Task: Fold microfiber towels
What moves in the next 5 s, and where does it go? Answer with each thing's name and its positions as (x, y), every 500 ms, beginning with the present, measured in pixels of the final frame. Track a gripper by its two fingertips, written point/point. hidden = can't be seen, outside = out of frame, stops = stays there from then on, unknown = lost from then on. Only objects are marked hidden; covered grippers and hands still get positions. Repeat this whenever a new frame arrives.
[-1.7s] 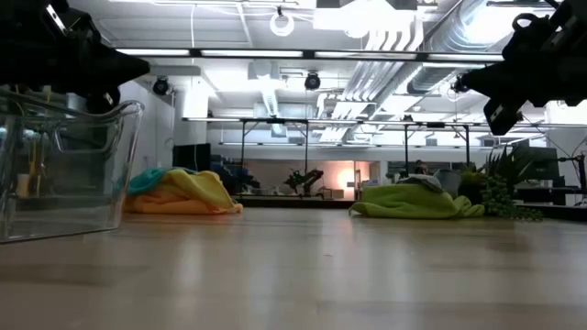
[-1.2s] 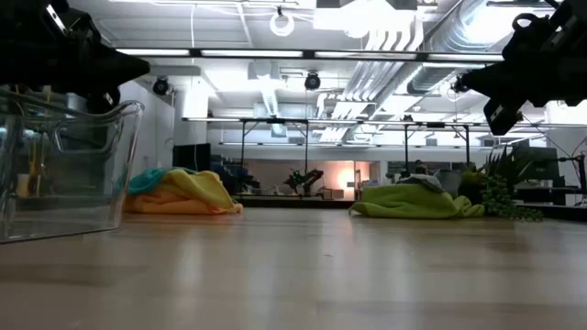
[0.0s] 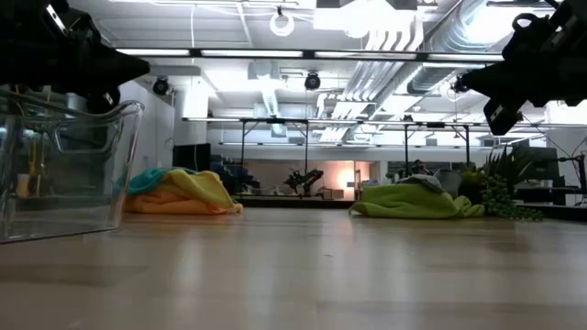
gray microfiber towel: (431, 185) (431, 185) (431, 185) (431, 185) (431, 185) (431, 185) (431, 185) (432, 186) (434, 182) (437, 169) (392, 150)
robot's left gripper: (150, 69)/(150, 68) (150, 68)/(150, 68) (150, 68)/(149, 68) (150, 69)/(149, 68) (154, 57)/(154, 57) (150, 22)/(150, 21) (179, 31)/(180, 23) (190, 39)/(191, 28) (190, 39)/(191, 28) (195, 28)/(196, 17) (218, 22)/(220, 11)
robot's right gripper: (462, 84)/(462, 84) (462, 84)/(462, 84) (462, 84)/(462, 84) (470, 29)/(470, 29) (429, 54)/(429, 54) (424, 124)/(439, 130) (414, 177)/(439, 178) (419, 187)/(439, 177) (435, 183)/(444, 178) (437, 127)/(437, 127) (363, 10)/(363, 10)

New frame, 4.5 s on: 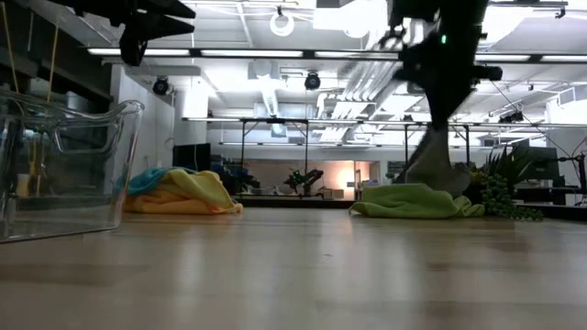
gray microfiber towel: (437, 169) (392, 150) (369, 146) (375, 161) (379, 169) (380, 170) (367, 159) (299, 105) (326, 87) (337, 118) (351, 148)
robot's left gripper: (195, 28)/(196, 17) (218, 22)/(220, 11) (269, 89)/(271, 81) (321, 164)/(331, 157) (354, 202)/(373, 202) (357, 212)/(361, 212) (312, 148)/(312, 148) (256, 15)/(256, 15) outside (217, 26)/(217, 26) (204, 90)/(204, 90)
robot's right gripper: (437, 127)/(437, 127) (363, 10)/(363, 10) (373, 34)/(373, 34) (378, 77)/(378, 77) (379, 89)/(379, 89) (379, 89)/(379, 89) (378, 68)/(378, 68) (389, 13)/(389, 13) (408, 10)/(408, 10) (449, 43)/(449, 43) (497, 83)/(497, 83)

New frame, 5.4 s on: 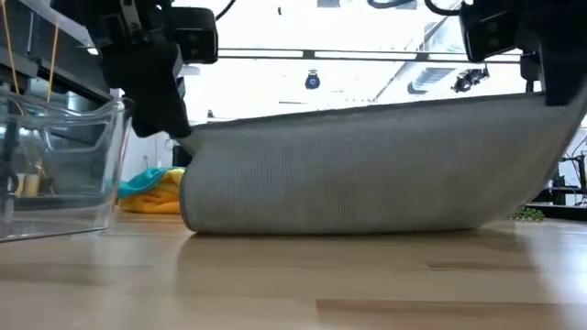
gray microfiber towel: (367, 170) (367, 191) (374, 195) (373, 202) (361, 208) (361, 212) (362, 217) stops
robot's left gripper: (184, 137)/(184, 137) (220, 157)/(220, 157) (224, 195)/(224, 195) (236, 184)/(236, 184) (230, 187)/(230, 187) (230, 186)/(232, 185) (226, 131)/(233, 126) outside outside outside outside
robot's right gripper: (564, 109)/(564, 109) (467, 147)/(467, 147) (448, 157)/(448, 157) (456, 176)/(456, 176) (448, 197)/(448, 197) (439, 194)/(449, 195) (435, 158)/(456, 164) (420, 87)/(433, 105) (409, 77)/(420, 96) (464, 160)/(487, 168) (448, 213)/(473, 215)

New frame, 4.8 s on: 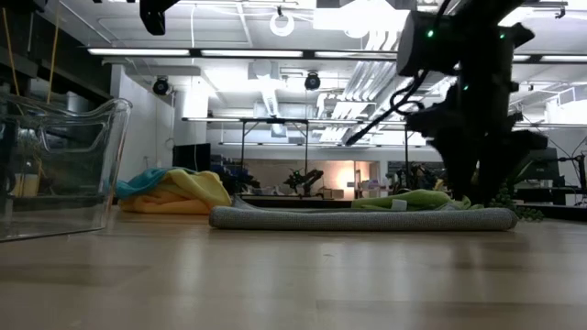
gray microfiber towel: (362, 217) (362, 217) (379, 217) (460, 207) (509, 199) (505, 190) (478, 190) (460, 199) (453, 204) stops
robot's right gripper: (458, 201)/(483, 204) (447, 226)/(473, 227) (452, 224)/(459, 225) (540, 189)/(540, 189) (579, 149)/(579, 149) (488, 147)/(488, 147) (445, 146)/(445, 146) (416, 179)/(416, 179) (408, 188)/(411, 190) (355, 148)/(381, 170) (397, 114)/(419, 134)

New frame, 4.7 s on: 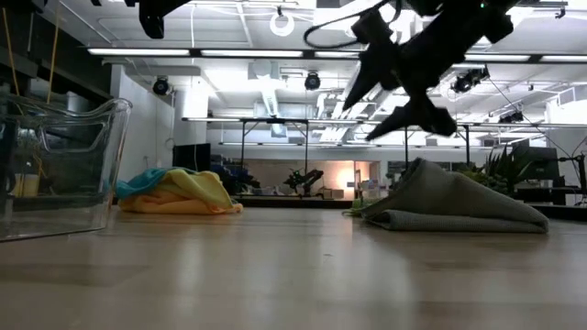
gray microfiber towel: (451, 204) (451, 204) (451, 205) (451, 205) (451, 205) (459, 206) (471, 206) hidden hidden hidden hidden
robot's right gripper: (346, 112)/(367, 138) (446, 136)/(472, 149) (470, 175)/(496, 178) (463, 191)/(490, 194) (431, 183)/(433, 184) (430, 212)/(430, 212) (502, 228)/(502, 228) outside outside outside (469, 90)/(469, 90)

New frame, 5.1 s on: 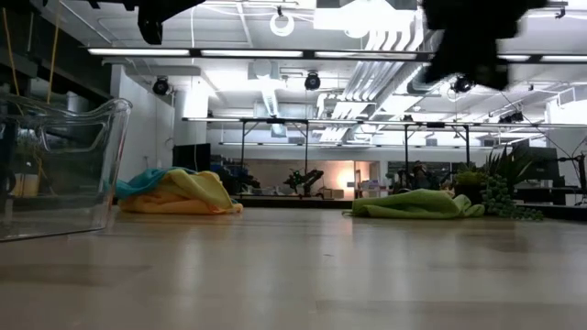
teal microfiber towel: (154, 183) (154, 183) (154, 183) (154, 183) (154, 183) (154, 183) (153, 183) (153, 179) (171, 150) (214, 128) (227, 125)
yellow microfiber towel: (197, 189) (197, 189) (197, 189) (197, 189) (197, 189) (197, 189) (197, 189) (197, 189) (198, 184) (215, 179) (220, 179)
robot's left gripper: outside outside outside (200, 39)/(205, 27) (141, 140)/(156, 141) (130, 175)/(145, 184) (127, 181)/(140, 192) (129, 181)/(130, 182) (167, 102)/(167, 102) (228, 48)/(228, 48) (242, 43)/(242, 43)
robot's right gripper: (422, 82)/(422, 82) (311, 28)/(311, 28) outside outside outside outside outside outside outside outside (320, 88)/(323, 99)

